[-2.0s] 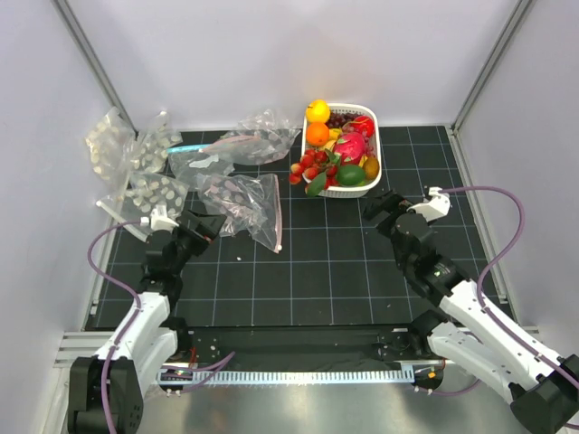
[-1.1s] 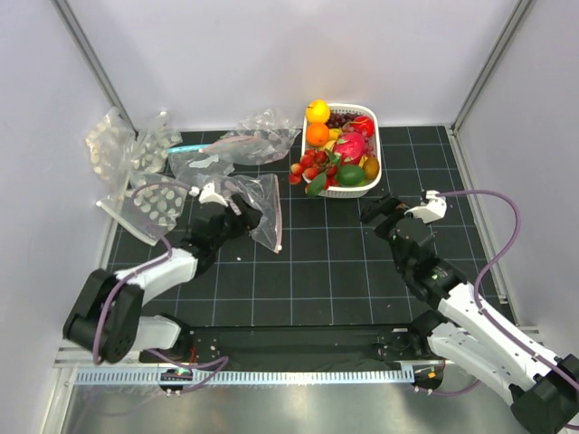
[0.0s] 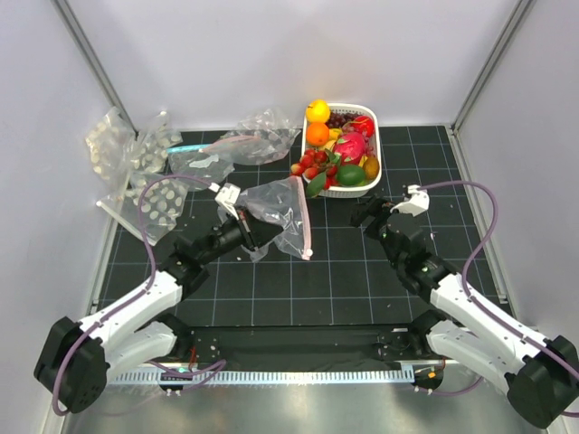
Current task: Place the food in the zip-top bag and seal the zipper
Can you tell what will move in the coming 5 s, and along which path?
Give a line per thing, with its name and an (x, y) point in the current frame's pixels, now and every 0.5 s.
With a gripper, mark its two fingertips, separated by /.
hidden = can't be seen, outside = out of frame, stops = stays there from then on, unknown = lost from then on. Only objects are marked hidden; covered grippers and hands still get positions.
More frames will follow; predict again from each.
clear zip-top bag with pink zipper: (276, 215) (291, 220) (293, 218) (293, 220) (294, 223) (295, 226) (296, 227) (297, 227) (299, 226) stops
robot's left gripper: (282, 226)/(282, 226) (291, 231)/(291, 231) (292, 233)/(292, 233) (292, 233)/(292, 233) (292, 233)/(292, 233) (296, 237)/(296, 237) (295, 237)/(295, 237) (296, 238)/(296, 238) (298, 240)/(298, 240) stops
robot's right gripper: (352, 206)/(377, 215) (330, 210)/(349, 211) (322, 214)/(339, 212) (330, 210)/(348, 208) (333, 212)/(352, 213) (331, 212)/(350, 212) (331, 215)/(350, 215) (329, 213)/(348, 213) (328, 212)/(346, 211) (324, 214)/(339, 212) (324, 215)/(324, 215)

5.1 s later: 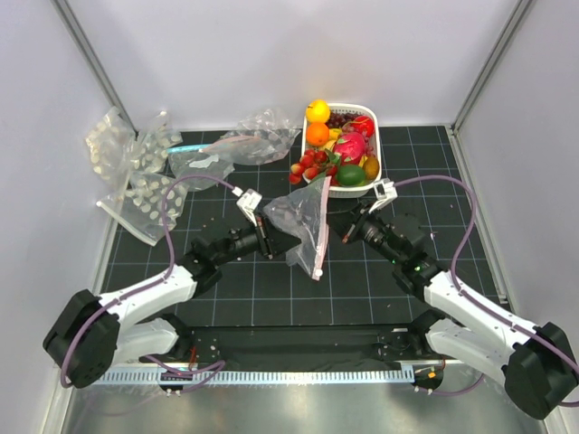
clear zip-top bag with pink zipper: (302, 223) (293, 226) (291, 232) (292, 240) (287, 247) (284, 251) (288, 248) (297, 236) (292, 240) (292, 245) (291, 246)
robot's left gripper: (297, 236)/(300, 238) (274, 228)/(286, 231) (240, 223)/(260, 222) (277, 237)/(290, 242) (278, 233)/(289, 238) (282, 236)/(298, 243) (276, 233)/(292, 238) (271, 232)/(287, 236) (261, 228)/(281, 232) (275, 227)/(294, 230) (273, 219)/(296, 223)
robot's right gripper: (323, 216)/(323, 216) (310, 226)/(310, 226) (320, 224)/(320, 224) (308, 230)/(308, 230) (301, 236)/(301, 236) (298, 237)/(298, 237) (299, 237)/(299, 236) (314, 226)/(315, 226) (307, 231)/(307, 231) (303, 235)/(303, 235) (301, 236)/(301, 236)

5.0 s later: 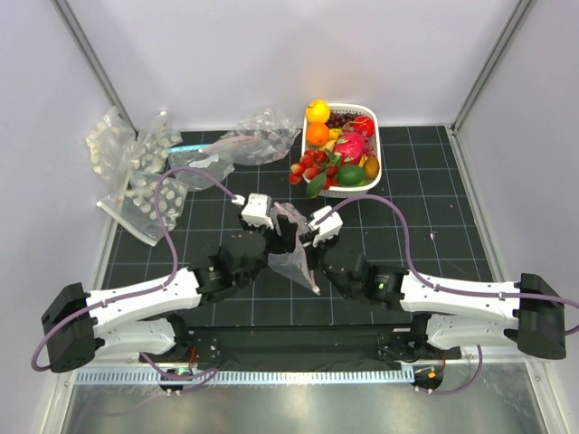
clear zip-top bag with pink zipper: (291, 246) (291, 244) (310, 237) (303, 235) (307, 233) (309, 232) (311, 231) (315, 228) (314, 225) (302, 222) (280, 218)
robot's left gripper: (273, 219)/(296, 222) (292, 210)/(301, 212) (292, 219)/(293, 219) (292, 222)/(293, 222) (291, 222)/(293, 222) (298, 232)/(309, 237) (302, 232)/(317, 238) (303, 234)/(322, 241) (311, 242)/(328, 249) (306, 238)/(306, 238) (282, 216)/(282, 216)
robot's right gripper: (301, 236)/(301, 236) (302, 233)/(303, 233) (314, 226)/(314, 226) (313, 228)/(327, 225) (320, 225)/(320, 225) (327, 222)/(327, 222) (329, 224)/(329, 224) (339, 219)/(339, 219) (340, 219)/(340, 219) (335, 220)/(335, 220) (305, 221)/(306, 221)

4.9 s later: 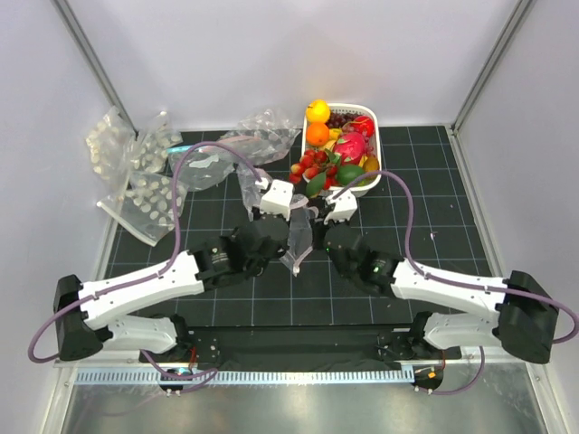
clear zip-top bag with pink zipper: (282, 217) (274, 221) (271, 223) (275, 227) (277, 231) (281, 233) (284, 231) (287, 227) (283, 226) (271, 229) (265, 228)
robot's left gripper: (284, 218)/(284, 218) (273, 224)/(273, 224) (271, 222)/(271, 222) (275, 225)/(275, 225) (277, 227)/(277, 228) (284, 233)/(284, 233) (286, 233)/(296, 239) (287, 232)/(299, 240) (292, 233)/(292, 234) (284, 228)/(285, 228) (278, 229)/(278, 229)
robot's right gripper: (313, 219)/(313, 219) (300, 233)/(310, 231) (310, 223)/(329, 221) (296, 232)/(313, 226) (294, 236)/(311, 228) (304, 233)/(309, 231) (310, 229)/(311, 229) (317, 222)/(318, 222) (311, 225)/(312, 225) (294, 236)/(305, 235) (312, 219)/(326, 218)

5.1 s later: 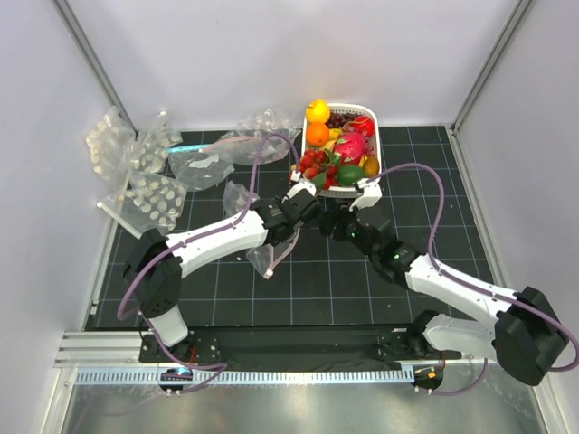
clear zip-top bag with pink zipper: (264, 228) (270, 230) (269, 229) (268, 229) (267, 227) (265, 226) (266, 227) (271, 231) (276, 235) (284, 238) (282, 231)
red lychee bunch with green leaves: (316, 170) (316, 170) (315, 170) (314, 169) (309, 166) (296, 162) (309, 165) (325, 199) (322, 206) (313, 214) (298, 222)
robot's left gripper: (278, 229)/(278, 229) (279, 227)/(280, 227) (280, 227)/(280, 227) (276, 226)/(276, 226) (274, 224)/(274, 224) (272, 223)/(272, 223) (272, 224)/(272, 224) (283, 230)/(284, 230) (289, 231)/(289, 231) (300, 228)/(300, 228) (285, 220)/(285, 220)
robot's right gripper: (317, 216)/(333, 216) (321, 190)/(347, 191) (323, 162)/(341, 166) (323, 162)/(324, 162) (312, 155)/(314, 156) (302, 156)/(303, 156) (331, 153)/(332, 153) (344, 189)/(345, 189) (345, 197)/(347, 197) (336, 205)/(336, 204) (315, 210)/(316, 209)

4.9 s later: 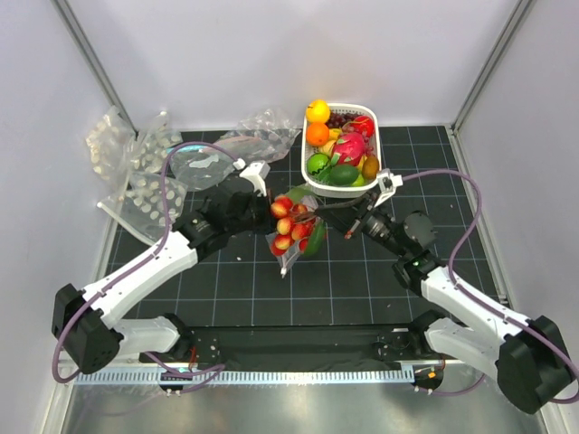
clear zip-top bag with pink zipper: (282, 232) (282, 226) (281, 225) (273, 228) (272, 236) (273, 238) (275, 243) (278, 241) (284, 233) (277, 227) (282, 243)
red lychee bunch with green leaves: (297, 223) (306, 216) (306, 220) (296, 236) (290, 237) (288, 237) (286, 241) (288, 240) (291, 238) (285, 234) (290, 243)
robot's left gripper: (287, 220)/(287, 220) (283, 219)/(283, 219) (280, 218)/(281, 218) (288, 227)/(288, 227) (290, 230)/(290, 230) (290, 228)/(290, 228) (290, 229)/(290, 229) (303, 234)/(303, 234) (298, 230)/(298, 230) stops
robot's right gripper: (317, 209)/(317, 208) (328, 203)/(329, 203) (326, 206)/(327, 205) (302, 220)/(303, 219) (297, 220)/(298, 220) (306, 215)/(308, 215) (298, 221)/(300, 221) (297, 226)/(298, 225) (297, 224)/(298, 224) (297, 222)/(298, 221) (289, 224)/(294, 223)

